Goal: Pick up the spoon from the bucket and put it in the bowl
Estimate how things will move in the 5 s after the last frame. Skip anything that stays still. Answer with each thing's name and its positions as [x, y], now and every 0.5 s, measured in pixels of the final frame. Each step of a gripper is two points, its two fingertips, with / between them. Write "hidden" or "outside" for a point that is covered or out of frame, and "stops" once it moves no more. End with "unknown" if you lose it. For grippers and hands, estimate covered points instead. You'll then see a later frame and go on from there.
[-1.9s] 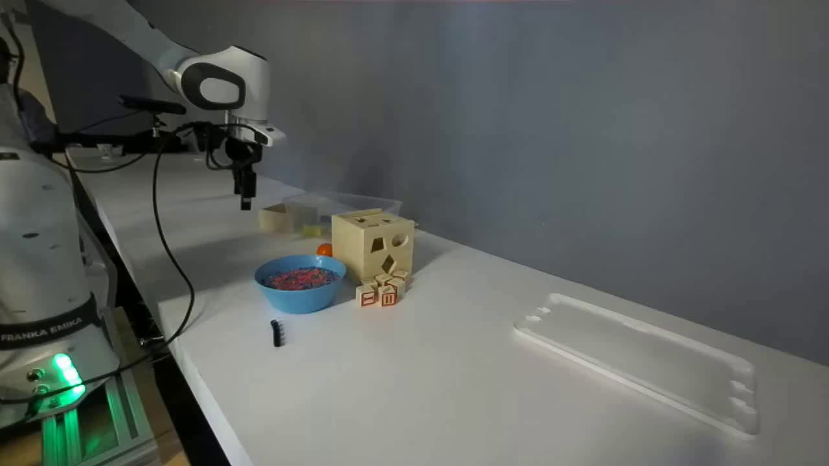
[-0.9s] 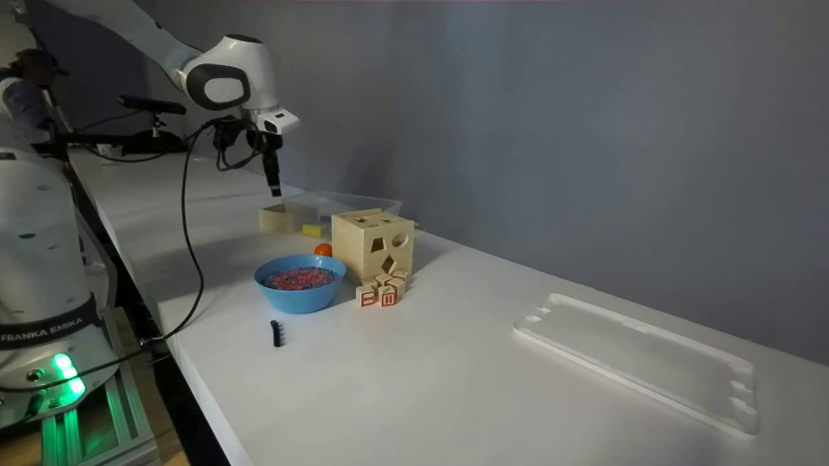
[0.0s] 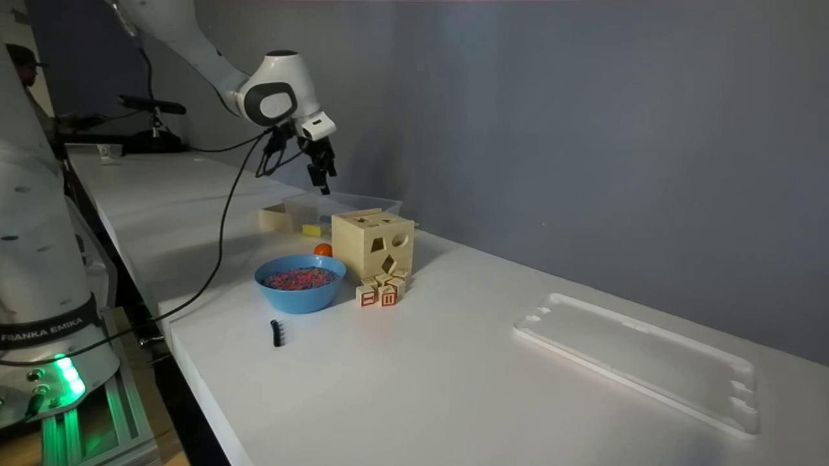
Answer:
gripper: [326, 193]/[333, 176] [329, 199]/[336, 184] [337, 200]/[343, 185] [340, 215]/[345, 202] [339, 230]/[342, 225] [343, 230]/[345, 224] [343, 231]/[346, 225] [342, 230]/[342, 230] [341, 218]/[341, 218] [342, 221]/[345, 217] [342, 226]/[350, 216]

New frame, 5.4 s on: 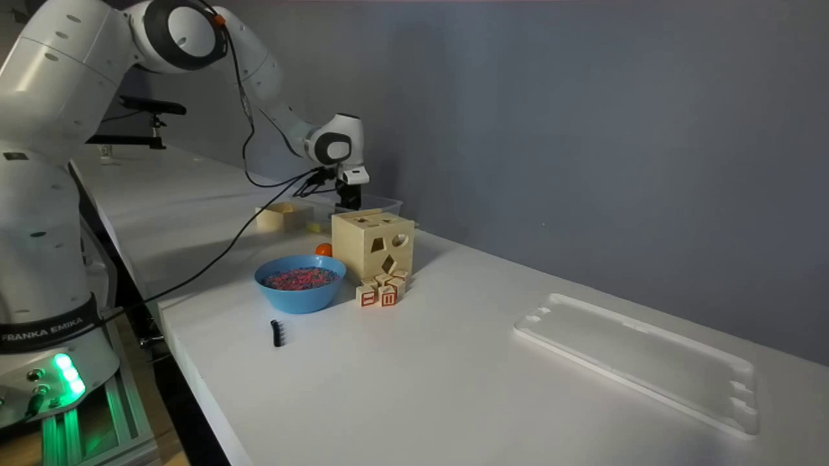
metal spoon: hidden hidden hidden hidden [346, 207] [348, 182] [327, 171] [305, 165] [289, 165] [281, 163] [272, 175]
gripper: [343, 231]/[354, 222] [347, 232]/[356, 224] [347, 233]/[352, 229] [350, 229]/[351, 228] [352, 211]/[353, 210] [355, 181]/[355, 179] [335, 169]/[336, 167] [304, 170]/[306, 168] [293, 171]/[296, 169] [279, 165]/[282, 163] [266, 173]/[270, 171]

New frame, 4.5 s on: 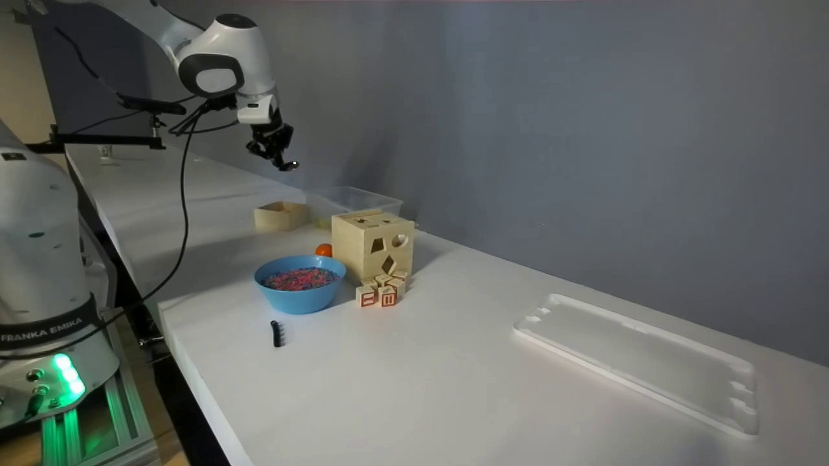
metal spoon: [280, 163] [272, 175] [278, 183] [276, 201] [277, 211] [277, 217] [279, 227] [280, 237] [281, 236] [286, 237] [290, 244]
gripper: [277, 165]/[280, 163] [266, 173]/[271, 172] [273, 180]/[277, 179] [272, 197]/[277, 197] [272, 206]/[278, 206] [272, 211]/[277, 211] [269, 219]/[274, 219] [275, 231]/[280, 231] [275, 233]/[280, 233] [281, 237]/[285, 237] [284, 241]/[289, 241]

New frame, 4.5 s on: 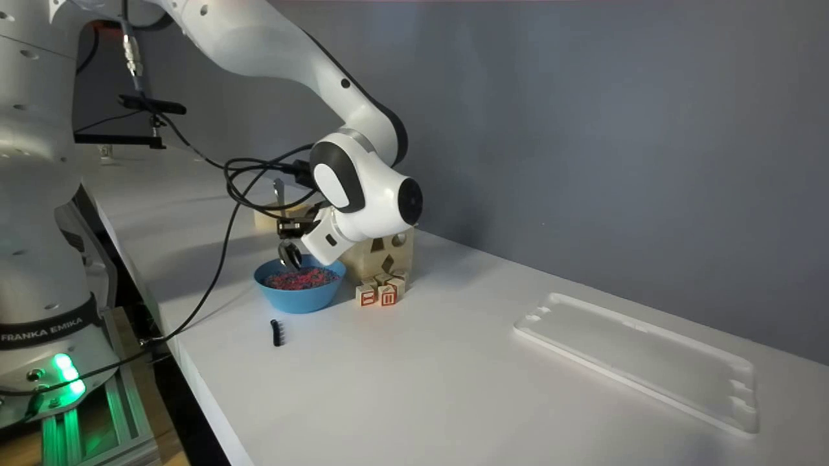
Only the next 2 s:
metal spoon: [286, 237] [289, 244] [292, 251] [295, 258] [290, 264]
gripper: [280, 237]/[285, 237] [284, 240]/[288, 240] [285, 246]/[289, 246] [291, 264]/[296, 264] [292, 274]/[300, 275]

